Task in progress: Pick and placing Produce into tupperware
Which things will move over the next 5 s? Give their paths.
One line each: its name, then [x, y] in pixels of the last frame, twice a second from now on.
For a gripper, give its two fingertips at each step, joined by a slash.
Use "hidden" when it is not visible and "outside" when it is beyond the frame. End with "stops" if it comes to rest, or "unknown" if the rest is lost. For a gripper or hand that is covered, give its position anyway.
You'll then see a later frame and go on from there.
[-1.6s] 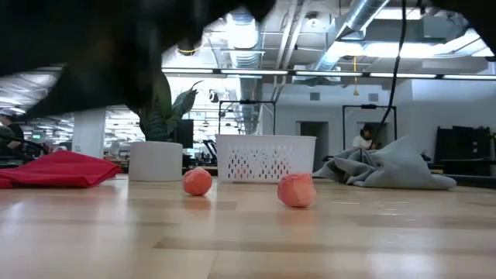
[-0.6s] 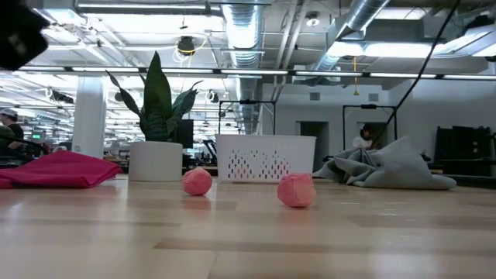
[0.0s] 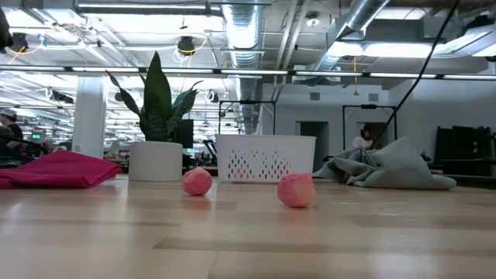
robot's left gripper: outside outside outside outside outside outside outside outside outside outside [272, 69]/[273, 65]
robot's right gripper: outside outside outside outside outside outside outside outside outside outside outside/[398, 12]

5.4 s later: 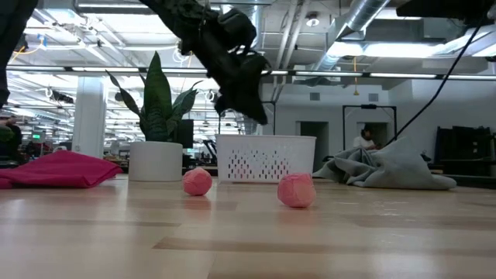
robot's left gripper: [262, 120]/[264, 119] [248, 146]/[253, 143] [261, 115]/[269, 106] outside outside outside outside outside stops
robot's right gripper: outside/[398, 14] outside/[398, 13] outside/[394, 18] [386, 13]/[386, 36] outside/[347, 24] outside outside outside/[326, 31] [299, 115]/[305, 136] [286, 181]/[299, 182] [298, 184]/[308, 185]

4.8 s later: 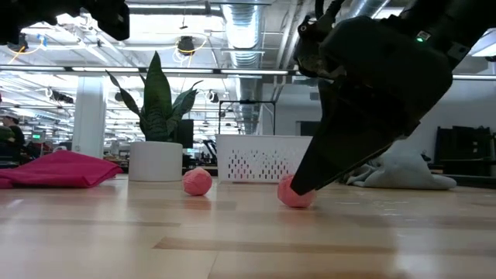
large pink ball-shaped produce: [296, 190] [294, 189] [270, 102] hidden hidden [267, 17] [270, 64] [274, 120] [278, 157] [279, 170] [279, 170]
robot's right gripper: [297, 184]/[309, 185] [299, 184]/[304, 184] [262, 103]/[267, 109] outside outside outside [266, 61]/[271, 67] [266, 113]/[272, 117] [261, 131]/[273, 138] [255, 62]/[266, 75] outside

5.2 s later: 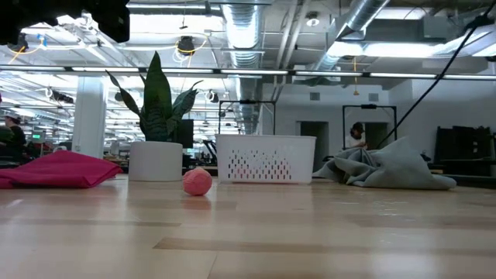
red produce with stem: hidden hidden hidden hidden hidden hidden hidden hidden [463, 221] [387, 159] [322, 24]
robot's right gripper: outside outside outside outside/[417, 32] outside outside outside outside outside [400, 178]/[400, 178] outside

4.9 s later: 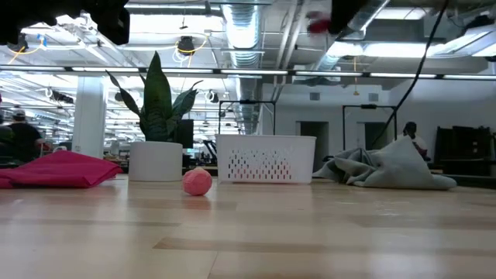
red produce with stem: [322, 24] hidden hidden hidden hidden [284, 15] [274, 62] hidden hidden hidden hidden
robot's right gripper: [340, 38]/[340, 39] outside outside outside outside outside [270, 62]/[270, 62] [270, 132]/[270, 132] [259, 136]/[262, 138] [250, 40]/[254, 50] outside

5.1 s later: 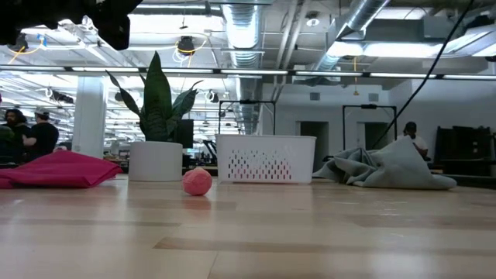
small pink ball-shaped produce: [197, 181] [197, 181] [197, 181] [197, 181] [197, 181] [197, 181] [209, 181] [220, 181] [223, 181] [225, 180] [228, 179]
robot's left gripper: outside [148, 6]/outside [148, 6]/outside [151, 37]/[138, 14] [164, 78]/[157, 63] [190, 132]/[182, 124] [200, 186]/[194, 187] [220, 172]/[217, 175] [224, 170]/[222, 170] [224, 188]/[222, 190] [237, 180]/[235, 181]
robot's right gripper: outside outside outside outside outside outside/[385, 3] stops

